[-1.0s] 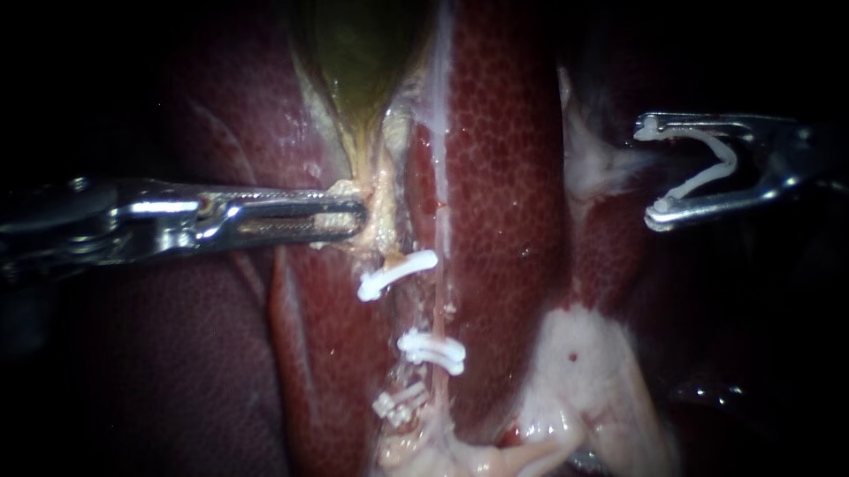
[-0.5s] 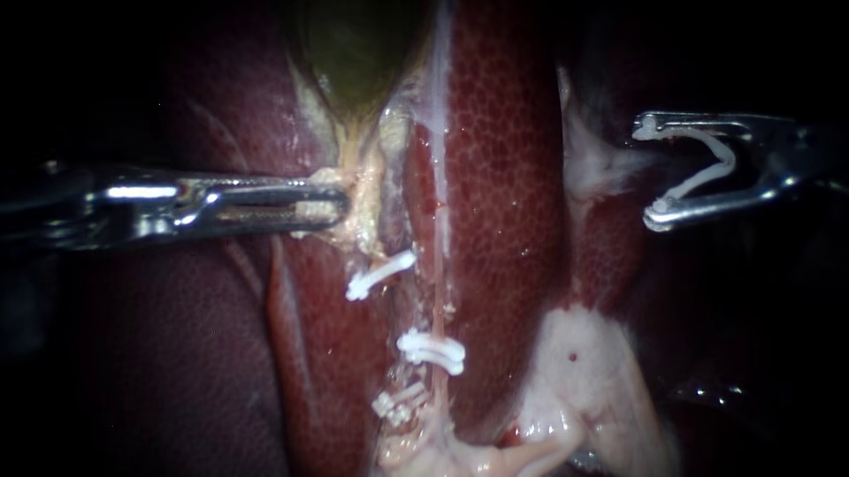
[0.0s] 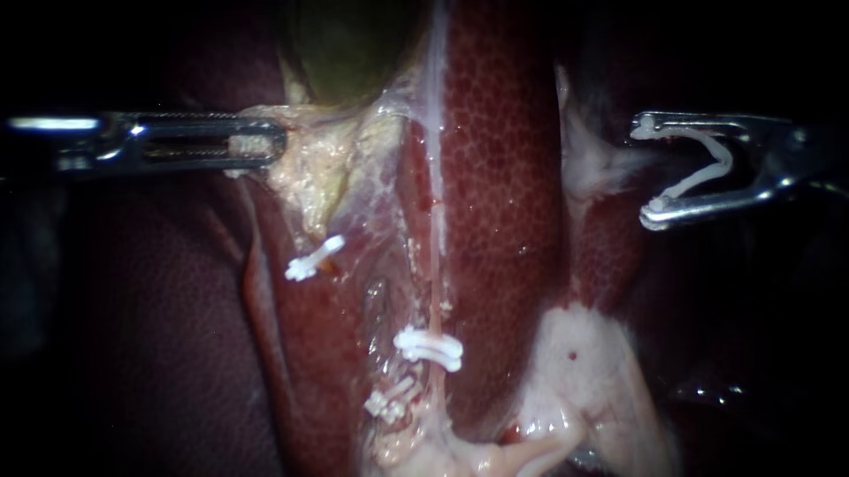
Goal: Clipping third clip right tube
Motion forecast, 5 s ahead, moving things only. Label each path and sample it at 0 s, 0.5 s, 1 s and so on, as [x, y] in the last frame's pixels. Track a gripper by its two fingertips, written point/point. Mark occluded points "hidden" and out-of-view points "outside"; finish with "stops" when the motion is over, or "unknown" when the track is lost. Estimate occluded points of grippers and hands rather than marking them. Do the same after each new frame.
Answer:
white surgical clip: [685, 164] [677, 168] [602, 250] [532, 293] [478, 317] [454, 320] [453, 310] [458, 299] [431, 306] [425, 302] [420, 301]
right gripper: [631, 123]/[642, 221] [626, 127]/[634, 227] [554, 213]/[561, 302] [489, 260]/[491, 340] [441, 288]/[441, 361] [421, 293]/[417, 360] [422, 283]/[416, 347] [429, 272]/[421, 331] [396, 281]/[395, 341] [389, 280]/[388, 333] [382, 294]/[382, 321]

